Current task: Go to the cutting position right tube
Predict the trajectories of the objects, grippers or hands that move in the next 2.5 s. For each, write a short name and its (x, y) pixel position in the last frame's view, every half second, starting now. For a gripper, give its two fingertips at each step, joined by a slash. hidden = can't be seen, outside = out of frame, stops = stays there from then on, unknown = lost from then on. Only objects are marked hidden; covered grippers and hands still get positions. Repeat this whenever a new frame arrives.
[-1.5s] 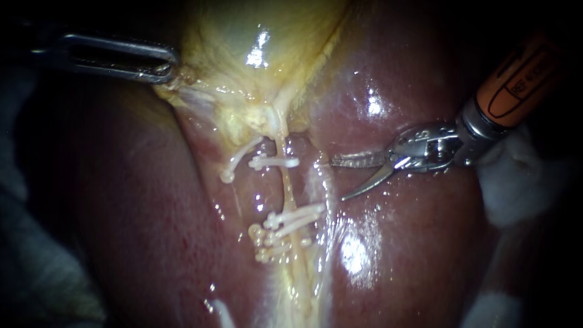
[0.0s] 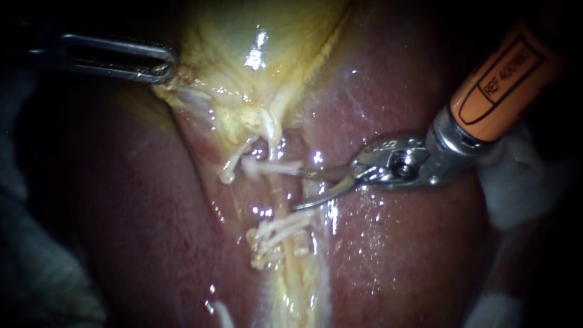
right gripper: (297, 172)/(292, 209) (272, 184)/(273, 218) (246, 186)/(252, 221) (229, 194)/(240, 231) (221, 207)/(239, 246) (220, 217)/(246, 256)

